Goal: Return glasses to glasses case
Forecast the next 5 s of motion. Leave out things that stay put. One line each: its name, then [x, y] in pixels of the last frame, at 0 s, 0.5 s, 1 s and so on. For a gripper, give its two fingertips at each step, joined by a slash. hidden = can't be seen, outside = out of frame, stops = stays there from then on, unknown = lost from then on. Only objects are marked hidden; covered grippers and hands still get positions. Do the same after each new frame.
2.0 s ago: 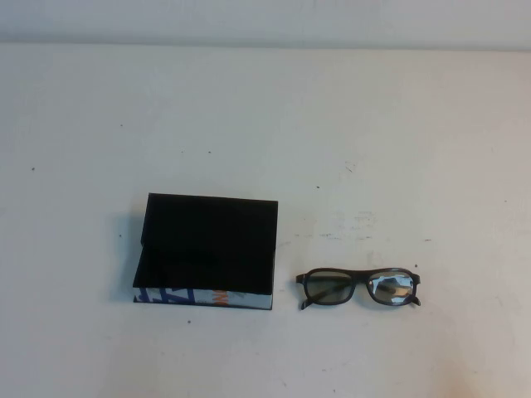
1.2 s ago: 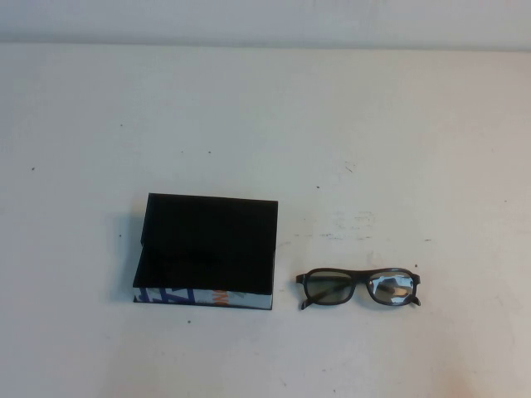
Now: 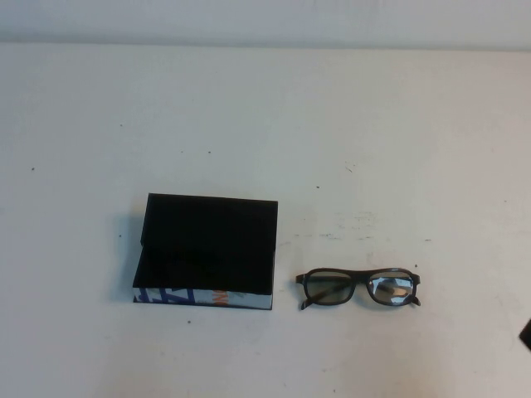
dark-framed glasses: [358, 287] [358, 287] [358, 287] [358, 287] [358, 287] [354, 278] [354, 279] [365, 283] [280, 263] [220, 255] [206, 256]
robot's right gripper: outside [485, 310]/[485, 310] [381, 338]/[381, 338] [362, 278]/[361, 255] [364, 282]/[361, 254] [359, 286]/[356, 260] [358, 288]/[355, 264] [365, 289]/[365, 285] [282, 260]/[283, 254] [211, 260]/[211, 255] [204, 271]/[205, 266]

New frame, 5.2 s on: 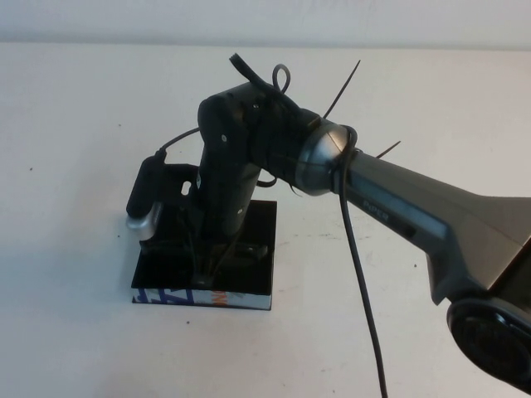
dark-framed glasses: [204, 255] [203, 258] [210, 264] [210, 269] [210, 275] stops
robot's left gripper: outside outside outside outside outside outside outside outside outside outside [129, 310]/[129, 310]
robot's right gripper: [202, 263]/[203, 258] [200, 265]/[201, 260] [210, 268]/[211, 263] [206, 275]/[207, 270] [206, 287]/[208, 282] [192, 265]/[201, 238] [238, 208]/[240, 204] [253, 201]/[253, 201] [246, 203]/[246, 203] [267, 172]/[267, 172] [261, 178]/[261, 178]

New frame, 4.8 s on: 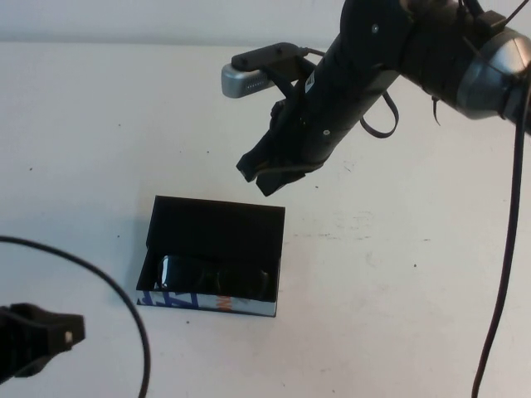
black glasses case with patterned side: [212, 256] [212, 256] [214, 255] [214, 255] [215, 256] [214, 255] [210, 269] [208, 279] stops
robot's left gripper: [85, 324]/[85, 324] [178, 303]/[178, 303] [197, 308]/[197, 308] [199, 309]/[199, 309] [199, 309]/[199, 309] [199, 309]/[199, 309] [199, 309]/[199, 309] [158, 309]/[158, 309] [92, 228]/[92, 228] outside outside
robot's right gripper: [265, 185]/[265, 185] [257, 162]/[257, 162] [244, 160]/[244, 160] [241, 187]/[241, 187] [240, 208]/[240, 208] [223, 198]/[223, 198] [214, 231]/[214, 231] [213, 269]/[213, 269] [213, 254]/[213, 254] [298, 202]/[298, 202] [465, 310]/[465, 310]

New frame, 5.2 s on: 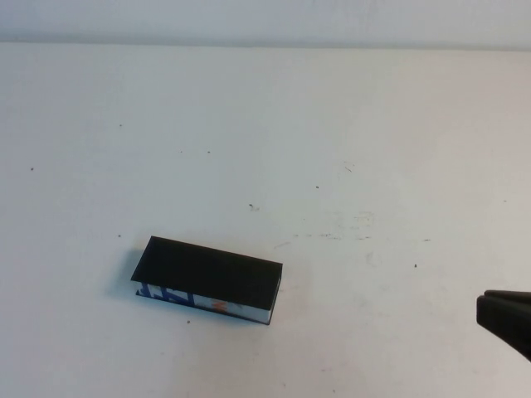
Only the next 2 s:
robot's right gripper: [481, 304]/[481, 304] [471, 318]/[471, 318] [487, 292]/[487, 292] outside outside

